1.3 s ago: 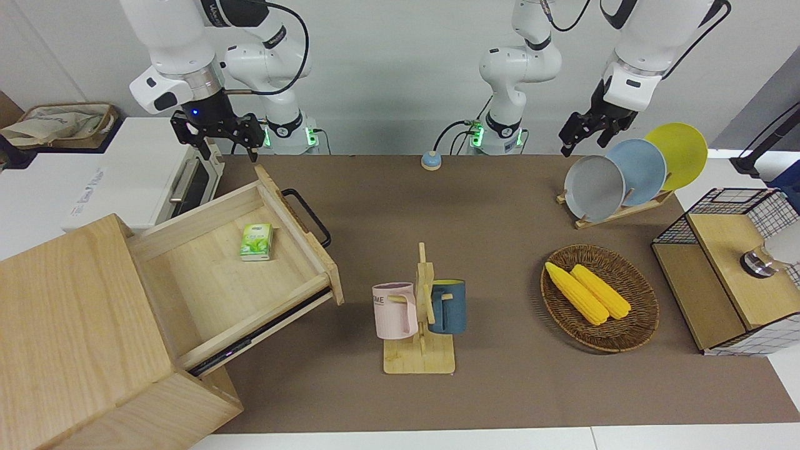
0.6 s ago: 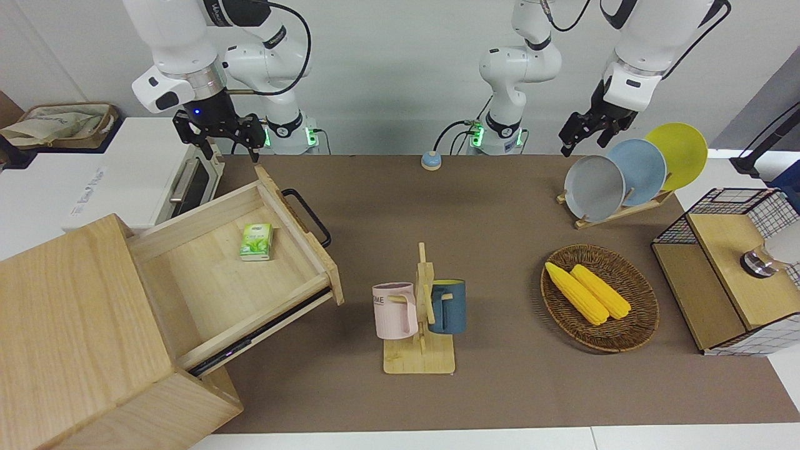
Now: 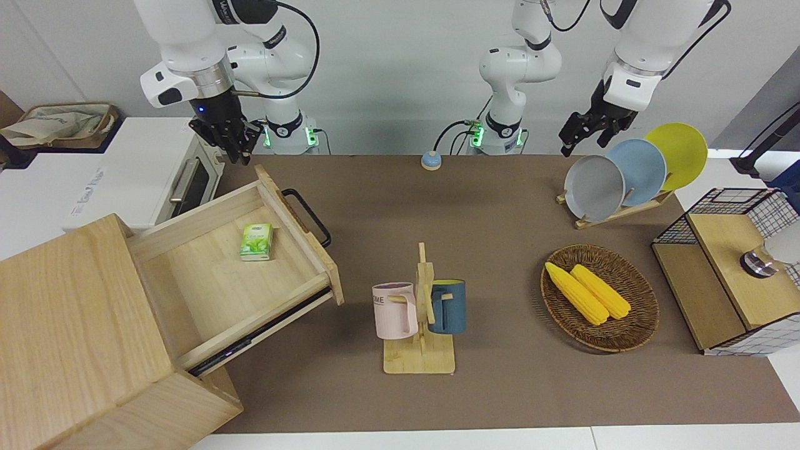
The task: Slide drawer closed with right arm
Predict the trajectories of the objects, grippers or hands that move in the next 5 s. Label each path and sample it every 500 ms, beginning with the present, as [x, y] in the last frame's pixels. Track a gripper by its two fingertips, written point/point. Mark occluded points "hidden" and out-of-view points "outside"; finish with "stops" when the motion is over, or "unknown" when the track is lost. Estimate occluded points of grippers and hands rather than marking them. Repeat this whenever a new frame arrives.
wooden drawer with black handle: [230, 270] [230, 270] [230, 270] [230, 270] [230, 270] [230, 270] [230, 270] [211, 280] [174, 300] [149, 314] [104, 339]
small green box: [256, 241] [256, 241] [256, 241] [256, 241] [256, 241] [256, 241] [256, 241] [236, 252] [200, 270] [175, 282] hidden
robot's right gripper: [236, 160]/[247, 162] [268, 155]/[270, 156] [305, 153]/[305, 153] [330, 171]/[331, 171] [343, 187]/[344, 187] [346, 211]/[347, 211] [327, 228]/[328, 228] [307, 242]/[307, 243] [275, 257]/[276, 257] [244, 272]/[244, 273] [208, 284]/[208, 284]

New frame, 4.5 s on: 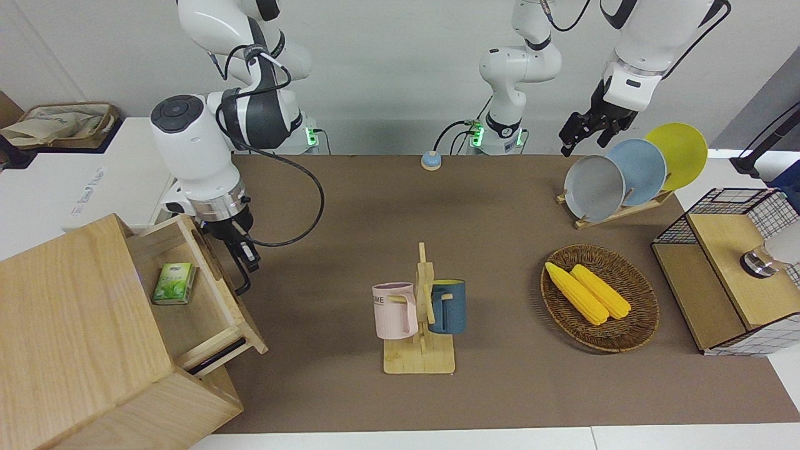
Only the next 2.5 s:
wooden drawer with black handle: [148, 315] [101, 341] stops
robot's right gripper: [242, 273]/[242, 274] [205, 284]/[205, 285] [197, 286]/[197, 286] [206, 285]/[206, 285] [246, 251]/[258, 256] [216, 208]/[259, 213]

